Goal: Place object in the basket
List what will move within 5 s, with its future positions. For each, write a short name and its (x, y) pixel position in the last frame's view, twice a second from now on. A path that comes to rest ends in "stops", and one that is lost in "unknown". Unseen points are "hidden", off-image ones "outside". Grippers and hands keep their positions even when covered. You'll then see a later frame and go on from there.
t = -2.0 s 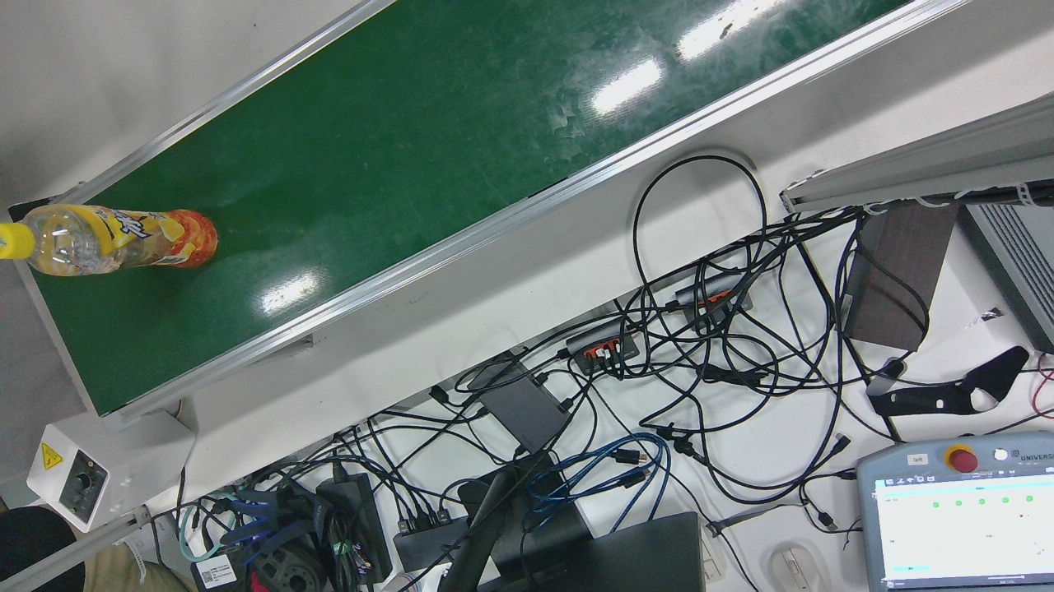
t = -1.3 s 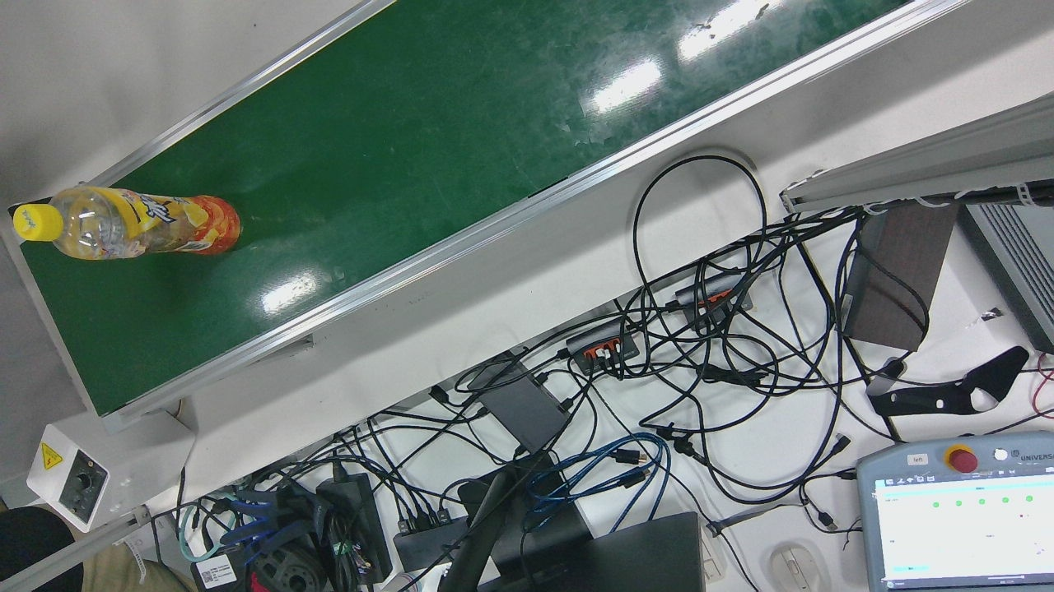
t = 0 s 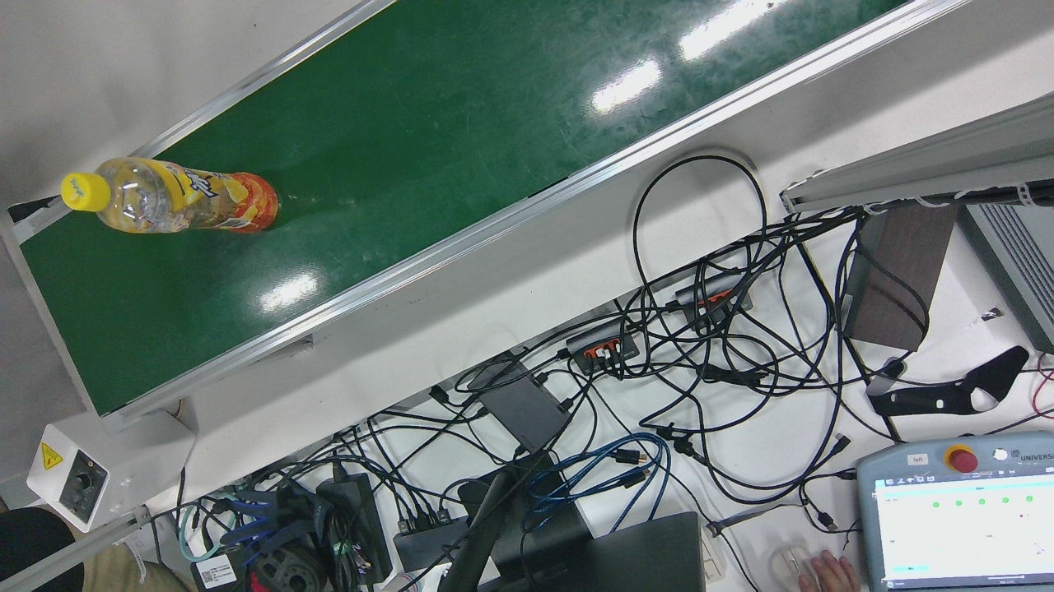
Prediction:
plastic bottle with yellow cap: (175, 197) (192, 187) (210, 177) (228, 165) (246, 153) (266, 140) (285, 128) (305, 116) (324, 105) (346, 91) (368, 78)

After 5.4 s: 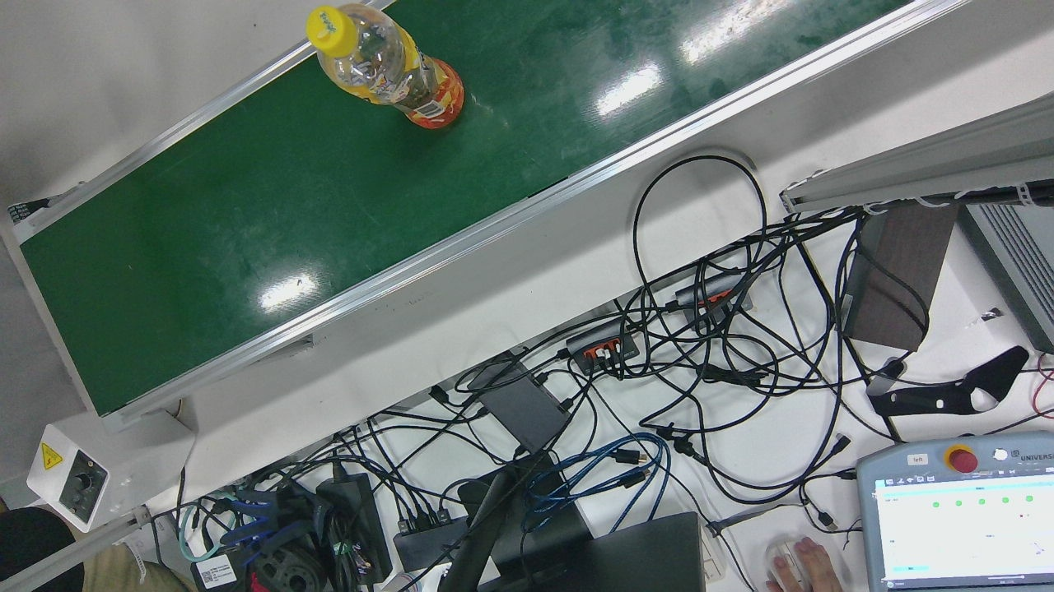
plastic bottle with yellow cap: (387, 66) (409, 53) (431, 40) (455, 27) (480, 14) (505, 10) (530, 6) (555, 3) (585, 2) (603, 2) hidden

